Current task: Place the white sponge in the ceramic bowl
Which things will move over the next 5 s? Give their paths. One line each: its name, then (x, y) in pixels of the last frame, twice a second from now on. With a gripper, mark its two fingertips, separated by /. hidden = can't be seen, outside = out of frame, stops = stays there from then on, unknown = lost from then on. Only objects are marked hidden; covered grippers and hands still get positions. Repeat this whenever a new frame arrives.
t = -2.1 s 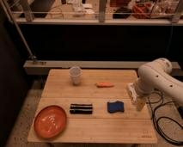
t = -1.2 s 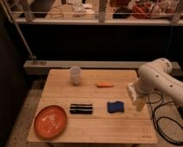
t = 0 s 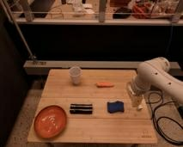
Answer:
robot's right gripper: (135, 107)/(129, 87) (132, 108)/(126, 88) (127, 109)/(121, 90) (123, 113)/(118, 94) (120, 115)/(116, 97) (121, 117)/(117, 98) (122, 118)/(118, 100) (122, 119)/(119, 100) (122, 120)/(119, 101) (122, 121)/(119, 102) (122, 122)/(119, 103)

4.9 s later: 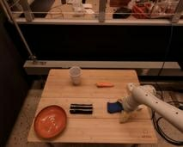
blue and white sponge: (116, 107) (115, 108) (115, 109) (115, 110) (114, 111) (113, 112) (111, 112) (104, 111) (93, 111) (84, 113) (76, 115)
robot's right gripper: (122, 122)/(119, 103) (121, 122)/(118, 104) (121, 122)/(118, 106) (120, 119)/(118, 109) (120, 115)/(119, 112) (119, 113)/(118, 112) (116, 113)/(116, 111) (111, 111)/(110, 109) (99, 110)/(99, 109) (90, 111)/(90, 110) (82, 113)/(82, 112)

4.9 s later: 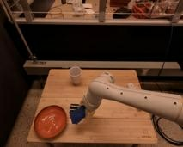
blue and white sponge: (78, 115) (70, 118) (63, 120) (58, 122) (55, 124) (53, 125) (51, 125) (51, 125) (50, 125) (52, 125) (52, 125)
robot's right gripper: (84, 113)/(84, 112) (77, 115)/(76, 114) (70, 117)/(70, 116) (65, 119)/(64, 117) (61, 120)/(60, 119) (59, 121)/(58, 120) (57, 121)/(57, 120) (57, 122)/(55, 119) (59, 126)/(52, 115) (60, 129)/(49, 111) (60, 130)/(49, 112)

